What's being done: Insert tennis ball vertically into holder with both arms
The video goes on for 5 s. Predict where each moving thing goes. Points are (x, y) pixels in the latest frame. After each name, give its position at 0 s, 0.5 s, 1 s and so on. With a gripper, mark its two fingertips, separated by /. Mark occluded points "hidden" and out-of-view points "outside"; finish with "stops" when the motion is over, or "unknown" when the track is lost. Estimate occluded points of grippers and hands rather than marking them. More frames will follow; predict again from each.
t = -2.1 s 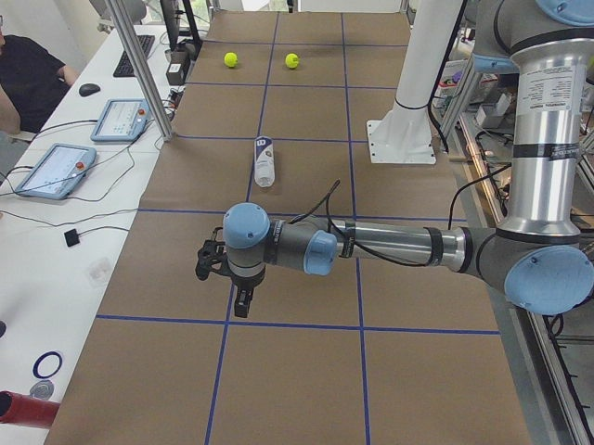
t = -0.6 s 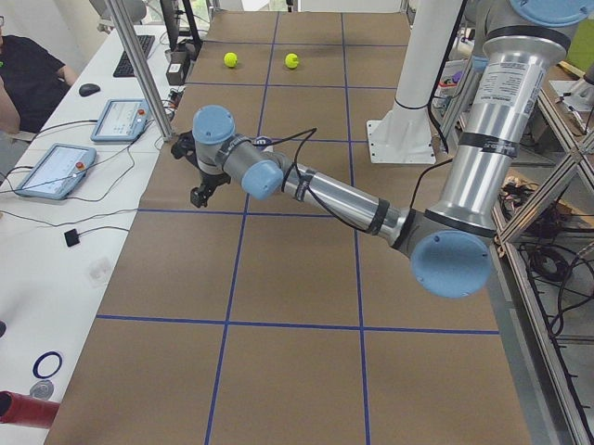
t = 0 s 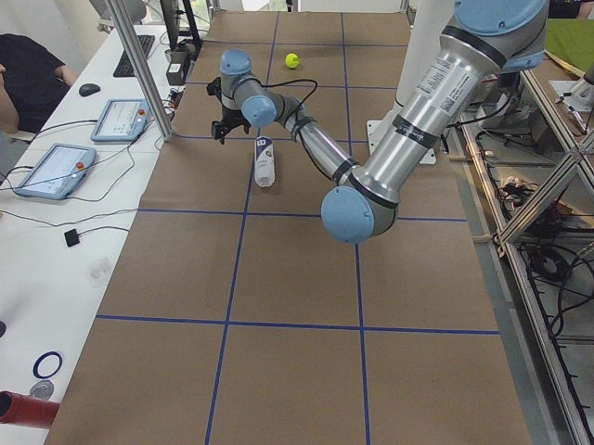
clear tennis ball can: (265, 161) (265, 161) (265, 161) (265, 161) (265, 161) (265, 161) (265, 161) (265, 161) (265, 161) (264, 137) (263, 113)
robot's left gripper: (223, 144)/(245, 134) (250, 121)/(271, 117) (254, 124)/(276, 124) (257, 134)/(278, 136) (255, 138)/(275, 140) (254, 142)/(274, 145) (254, 141)/(275, 144) (254, 143)/(274, 146) (255, 144)/(274, 146) (249, 124)/(265, 127) (248, 86)/(262, 83)

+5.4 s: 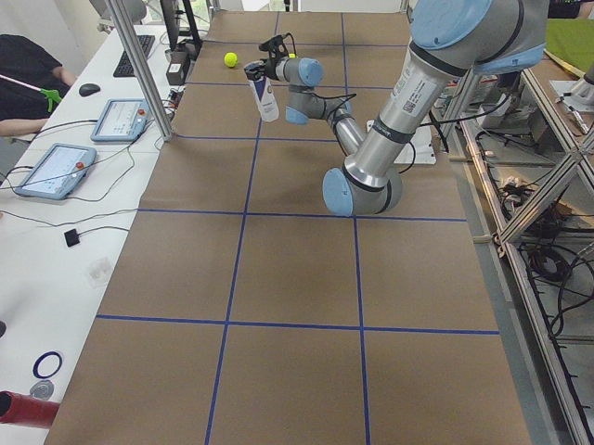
clear tennis ball can: (263, 93) (262, 98) (262, 103) (262, 108) (261, 115) (262, 117) (264, 118) (263, 120) stops
robot's left gripper: (247, 71)/(261, 63) (246, 74)/(260, 64) (258, 85)/(271, 77) (253, 90)/(266, 82) (252, 98)/(264, 90) (253, 99)/(265, 91) (254, 101)/(266, 92) (254, 104)/(266, 95) (253, 106)/(266, 96) (252, 103)/(267, 92) (244, 85)/(259, 74)

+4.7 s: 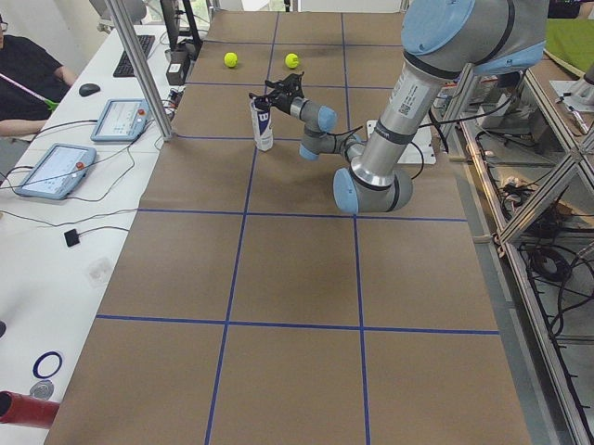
robot's left gripper: (251, 96)/(265, 84) (242, 88)/(257, 77) (253, 112)/(267, 98) (269, 142)/(281, 126) (273, 152)/(283, 137) stops
robot's right gripper: (289, 13)/(289, 7) (286, 12)/(287, 6) (282, 10)/(283, 4) (282, 13)/(282, 7) (283, 21)/(284, 14) (285, 36)/(287, 29) (289, 53)/(289, 44) (288, 62)/(287, 54) (288, 64)/(286, 56) (290, 66)/(288, 57) (292, 67)/(290, 59)

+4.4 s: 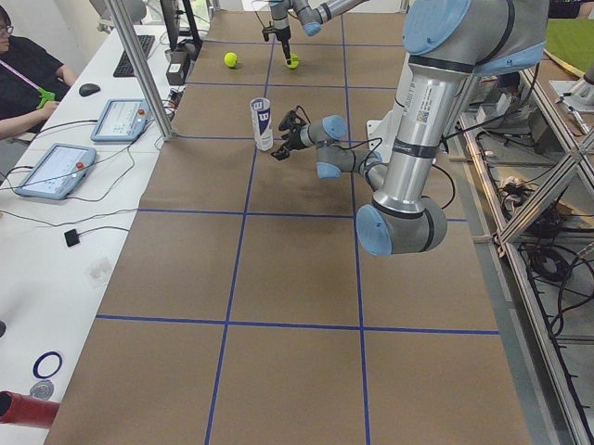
yellow tennis ball: (291, 61) (291, 60) (290, 58) (283, 57) (273, 56) (264, 56) (264, 61) (263, 62) (262, 62) stops
robot's left gripper: (273, 155)/(282, 139) (273, 154)/(282, 139) (273, 153)/(283, 138) (272, 152)/(282, 137) (273, 150)/(281, 137) (272, 143)/(281, 129) (269, 139)/(279, 125) (261, 139)/(271, 126) stops
robot's right gripper: (290, 65)/(288, 57) (292, 67)/(290, 59) (291, 65)/(290, 59) (281, 57)/(281, 53) (267, 57)/(269, 53) (261, 60)/(264, 58) (260, 65)/(263, 62) (259, 67)/(262, 65) (259, 68)/(262, 65) (257, 67)/(260, 65) (251, 65)/(254, 64)

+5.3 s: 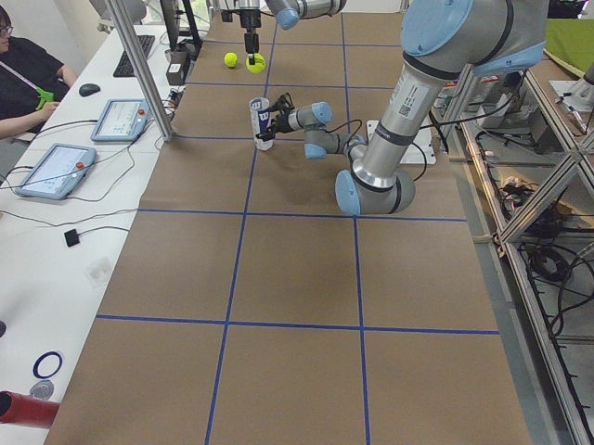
yellow tennis ball: (255, 63) (257, 71) (258, 80) (259, 97) (260, 115) (262, 127) (264, 138) stops
robot's right gripper: (252, 67)/(255, 66) (254, 74)/(257, 72) (254, 83)/(256, 81) (252, 90)/(255, 87) (251, 92)/(254, 88) (250, 91)/(254, 86) (243, 84)/(247, 79) (230, 68)/(233, 61) (225, 52)/(225, 42) (231, 48)/(227, 38) (234, 56)/(230, 46)

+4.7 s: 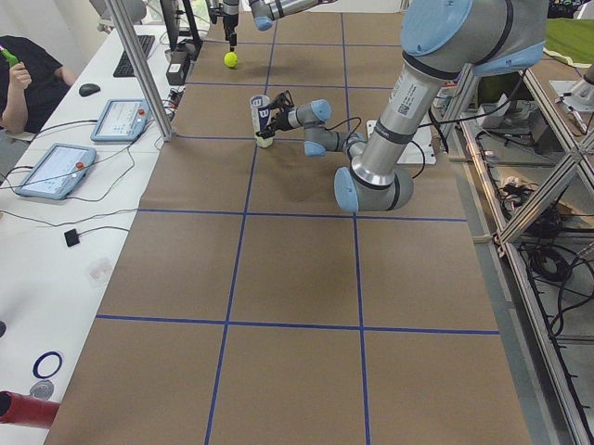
yellow tennis ball: (230, 59) (230, 60) (230, 60) (229, 60) (220, 58) (220, 62) (230, 73) (240, 83) (246, 88) (251, 88) (254, 89)
robot's right gripper: (233, 52)/(228, 42) (235, 59)/(230, 48) (237, 63)/(232, 52) (234, 63)/(231, 55) (223, 59)/(221, 52) (219, 67)/(220, 63) (225, 79)/(229, 76) (239, 87)/(243, 84) (249, 89)/(253, 86) stops

